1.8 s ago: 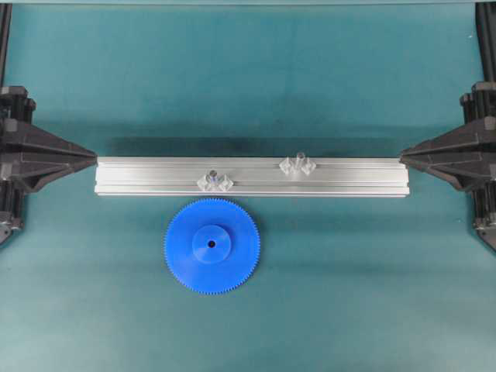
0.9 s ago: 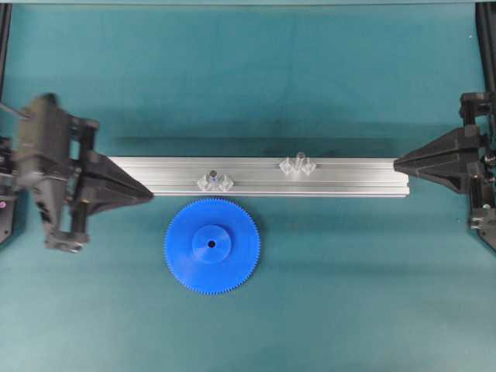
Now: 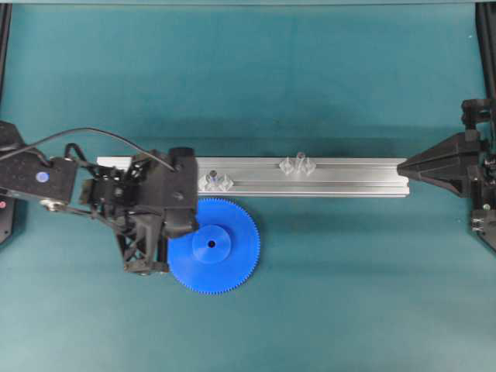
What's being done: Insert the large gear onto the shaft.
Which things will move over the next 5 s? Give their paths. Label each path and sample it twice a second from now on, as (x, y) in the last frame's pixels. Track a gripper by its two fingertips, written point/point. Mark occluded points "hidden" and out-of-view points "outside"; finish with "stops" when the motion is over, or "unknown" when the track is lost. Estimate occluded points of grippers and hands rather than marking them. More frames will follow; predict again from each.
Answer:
left gripper: (198, 223)/(198, 229) (208, 221)/(203, 245) (212, 216)/(205, 257) (213, 217)/(206, 259) (213, 218)/(207, 261) (213, 220)/(207, 262) stops
right gripper: (397, 167)/(397, 171) (402, 168)/(402, 172) (412, 169)/(412, 174) (412, 170)/(412, 175) stops

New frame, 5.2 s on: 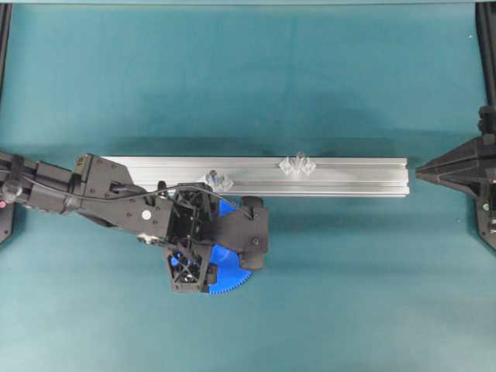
large blue gear: (212, 246) (212, 246) (212, 246) (217, 250) (236, 230) (268, 176) (293, 153) (308, 154) (308, 146) stops
left gripper: (213, 224)/(208, 265) (214, 226)/(209, 263) (214, 228)/(209, 260) (220, 233)/(214, 266) (240, 212)/(232, 244) (274, 159)/(262, 189) (300, 134)/(286, 165) (315, 135)/(301, 166) (312, 128)/(300, 159) stops
right gripper: (415, 171)/(415, 176) (415, 171)/(415, 176) (415, 171)/(415, 176) (415, 171)/(415, 176) (415, 170)/(415, 175) (417, 169)/(417, 174) (418, 164)/(418, 169) (419, 159)/(419, 164) stops

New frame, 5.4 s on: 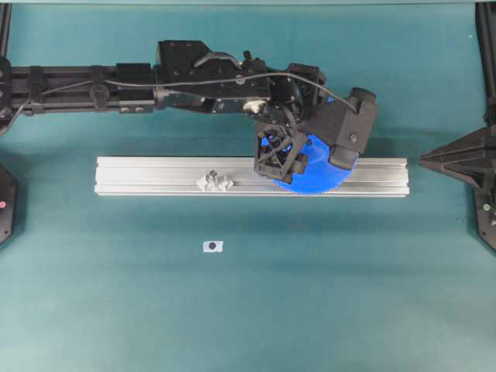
large blue gear: (311, 145) (310, 144) (308, 144) (306, 144) (306, 145) (304, 151) stops
left gripper: (315, 127)/(303, 158) (313, 127)/(302, 158) (312, 126)/(302, 157) (310, 125)/(303, 157) (311, 125)/(305, 158) (310, 131)/(305, 164) (309, 137)/(305, 170) (308, 137)/(304, 169) stops

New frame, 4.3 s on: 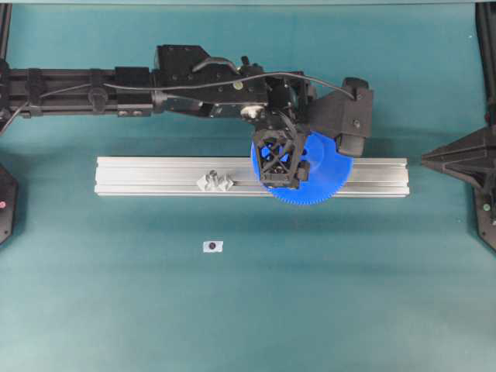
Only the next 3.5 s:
left gripper: (305, 136)/(301, 168) (305, 134)/(301, 168) (305, 132)/(300, 167) (303, 128)/(298, 166) (299, 119)/(295, 164) (295, 115)/(292, 160) (269, 109)/(265, 154) (229, 101)/(231, 146)

